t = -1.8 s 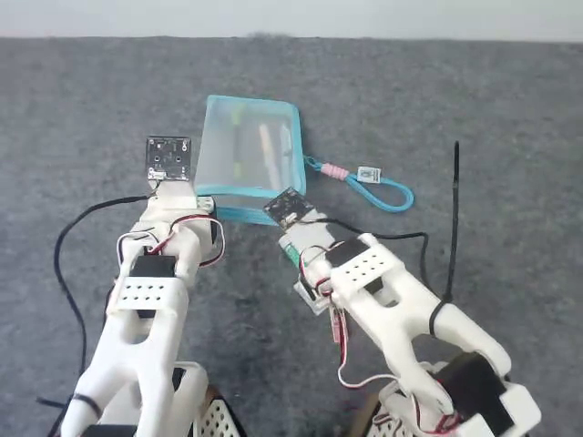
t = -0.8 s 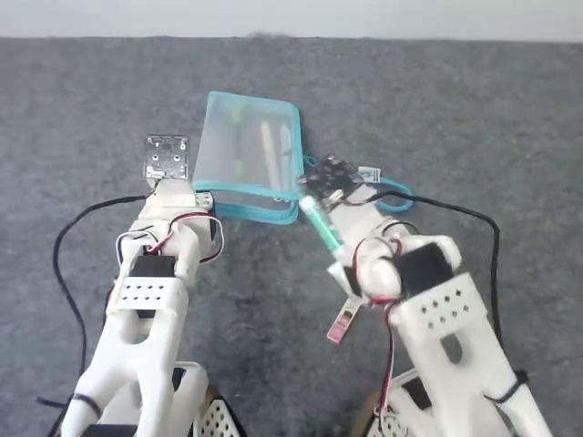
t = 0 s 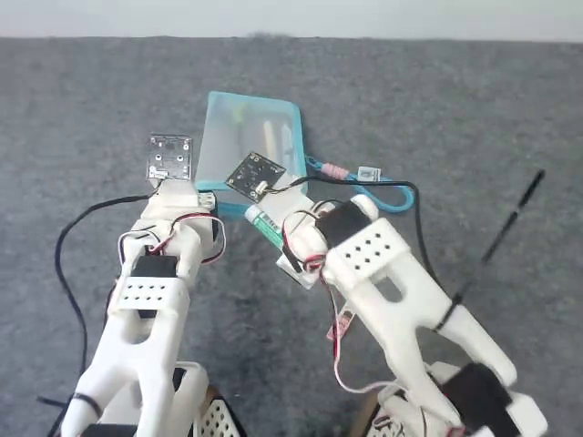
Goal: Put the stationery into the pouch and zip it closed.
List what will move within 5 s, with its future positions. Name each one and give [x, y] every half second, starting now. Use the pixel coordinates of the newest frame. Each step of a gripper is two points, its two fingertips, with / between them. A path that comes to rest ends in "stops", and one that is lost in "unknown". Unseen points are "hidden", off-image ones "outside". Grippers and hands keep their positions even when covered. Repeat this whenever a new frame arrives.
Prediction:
translucent blue zipper pouch: [251, 157] [254, 157] [234, 150] [242, 152] stops
green and white glue stick: [271, 230] [263, 187] [244, 130] [250, 138] [249, 135] [248, 131] stops
pink and white eraser: [344, 320] [344, 320] [344, 320] [344, 320] [344, 320] [344, 320] [343, 320] [340, 320] [365, 304] [398, 285] [398, 285]
right gripper: [280, 250]/[292, 238] [261, 200]/[276, 190] [244, 153]/[261, 144] [265, 169]/[285, 158] [291, 219]/[313, 212] [318, 269]/[340, 266] [333, 303]/[355, 301] [332, 310]/[350, 310] [354, 281]/[373, 279] [382, 245]/[403, 241] [381, 253]/[403, 246]

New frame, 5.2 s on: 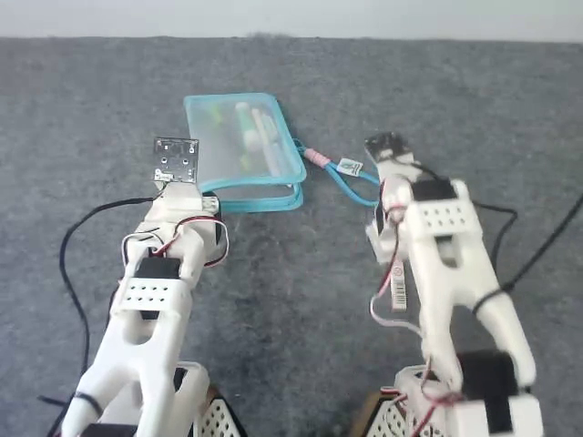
pink and white eraser: [398, 285] hidden hidden hidden hidden hidden hidden hidden hidden [266, 178] [263, 180]
right gripper: [383, 262]/[404, 255] [387, 296]/[409, 288] [391, 296]/[405, 290] [347, 274]/[361, 267] [303, 252]/[316, 243] [276, 228]/[288, 219] [260, 202]/[272, 193] [243, 176]/[255, 168] [271, 181]/[287, 172] [292, 187]/[312, 177] [288, 194]/[307, 186]

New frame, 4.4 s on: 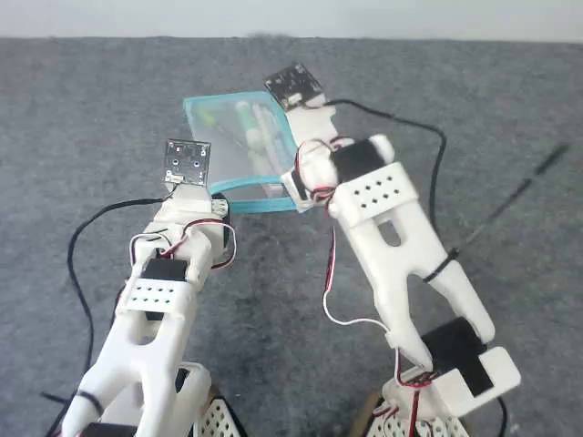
translucent blue zipper pouch: [243, 151] [242, 153] [241, 154] [240, 156] [241, 155] [242, 155] [242, 155] [243, 155] [245, 157] [251, 161] [258, 157]
green and white glue stick: [250, 127] [249, 127] [248, 127] [247, 127] [247, 127] [248, 127] [248, 127] [248, 127] [252, 128] [268, 134] [277, 129]
pink and white eraser: [267, 178] [263, 180] [260, 182] [256, 185] [259, 185] [261, 185] [261, 185] [261, 185] [262, 186] [266, 192] [269, 185]
left gripper: [211, 190]/[218, 190] [208, 191]/[214, 191] [204, 192]/[210, 192] [200, 193]/[207, 193] [199, 192]/[205, 192] [198, 191]/[204, 191] [198, 191]/[204, 191] [198, 191]/[204, 191] [197, 191]/[203, 191] [197, 191]/[203, 191] [202, 187]/[208, 187]
right gripper: [293, 186]/[312, 176] [289, 192]/[308, 185] [285, 199]/[303, 193] [281, 206]/[299, 202] [291, 186]/[308, 178] [298, 170]/[314, 160] [297, 172]/[310, 162] [306, 172]/[314, 167] [306, 170]/[312, 165] [298, 190]/[305, 185] [297, 227]/[303, 222]

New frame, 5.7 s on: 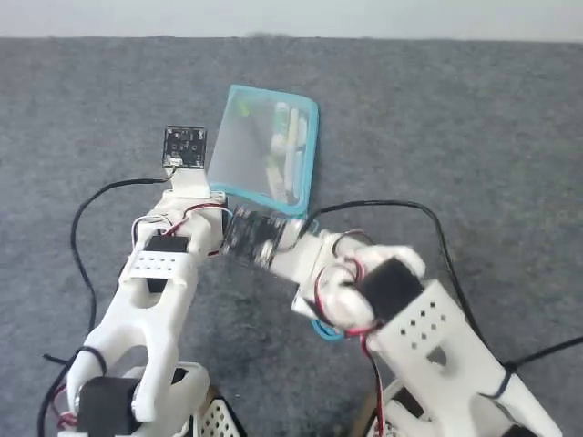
translucent blue zipper pouch: [263, 156] [263, 156] [263, 156] [263, 156] [263, 156] [281, 163] [310, 174] [310, 175] [300, 168] [286, 162] [286, 162]
green and white glue stick: [281, 128] [281, 128] [281, 128] [281, 128] [281, 128] [301, 139] [336, 157] [335, 154] [320, 139] [302, 134] [302, 134]
pink and white eraser: [276, 182] [276, 182] hidden hidden [276, 182] [279, 186] [285, 192] [283, 188] [281, 183] [262, 178] [262, 178]
left gripper: [210, 188]/[217, 188] [210, 188]/[217, 188] [211, 188]/[217, 188] [211, 188]/[218, 188] [211, 188]/[218, 188] [218, 189]/[224, 190] [229, 190]/[235, 192] [233, 192]/[239, 194] [231, 191]/[238, 193] [218, 190]/[224, 191] [218, 190]/[224, 191]
right gripper: [298, 255]/[303, 249] [297, 247]/[303, 242] [294, 247]/[301, 241] [297, 251]/[304, 245] [308, 244]/[315, 239] [299, 251]/[306, 246] [278, 267]/[283, 261] [289, 267]/[294, 261] [329, 259]/[335, 254] [298, 255]/[304, 249] [300, 246]/[306, 240]

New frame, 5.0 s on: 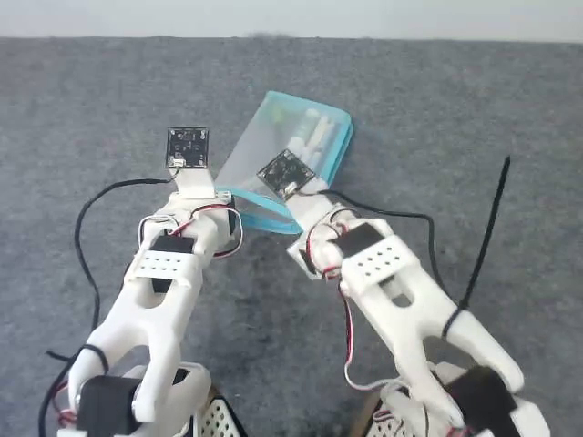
translucent blue zipper pouch: [286, 162] [290, 163] [315, 178] [300, 166] [291, 159] [291, 159] [291, 159] [289, 161] [289, 158] [292, 158] [295, 164]
green and white glue stick: [302, 134] [305, 136] [339, 161] [312, 141] [296, 129] [296, 129] [296, 129] [300, 137] [308, 139] hidden hidden
pink and white eraser: [262, 178] hidden [267, 184] [256, 170] [250, 162] [250, 162] [250, 162] [257, 155] [265, 143] hidden hidden
left gripper: [218, 190]/[224, 191] [219, 190]/[225, 191] [229, 191]/[235, 193] [227, 192]/[233, 194] [226, 193]/[232, 194] [226, 193]/[232, 194] [226, 193]/[232, 194] [221, 190]/[233, 192] [196, 189]/[220, 188] [217, 203]/[252, 208] [257, 222]/[301, 237]
right gripper: [300, 246]/[306, 240] [273, 244]/[280, 239] [276, 256]/[281, 250] [297, 247]/[322, 213] [308, 239]/[345, 187] [304, 225]/[330, 177] [303, 215]/[318, 189] [301, 212]/[310, 201] [303, 200]/[310, 192] stops

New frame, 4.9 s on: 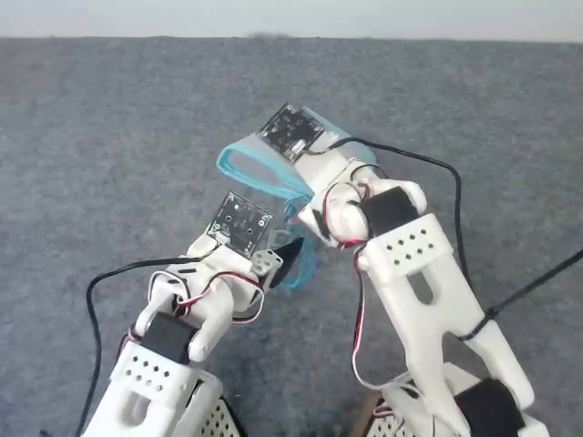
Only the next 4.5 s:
translucent blue zipper pouch: [296, 160] [291, 181] [287, 179] [283, 176] [280, 172] [277, 170] [276, 170] [271, 171] [269, 174] [272, 178]
green and white glue stick: hidden hidden hidden hidden hidden [311, 160] [311, 159] [307, 162] [305, 169] [306, 174]
pink and white eraser: hidden hidden hidden hidden hidden [272, 148] [271, 146] [267, 147] [265, 154] [264, 162]
left gripper: [259, 222]/[303, 238] [252, 223]/[292, 232] [258, 226]/[266, 229] [246, 221]/[253, 223] [233, 215]/[241, 217] [226, 213]/[233, 214] [227, 215]/[234, 216] [224, 217]/[231, 219] [226, 224]/[234, 226] [228, 228]/[236, 230]
right gripper: [305, 190]/[312, 183] [291, 218]/[298, 211] [285, 225]/[292, 217] [278, 230]/[290, 216] [271, 235]/[287, 215] [266, 238]/[285, 209] [265, 240]/[284, 198] [268, 235]/[288, 193] [268, 228]/[283, 194] [268, 223]/[278, 204]

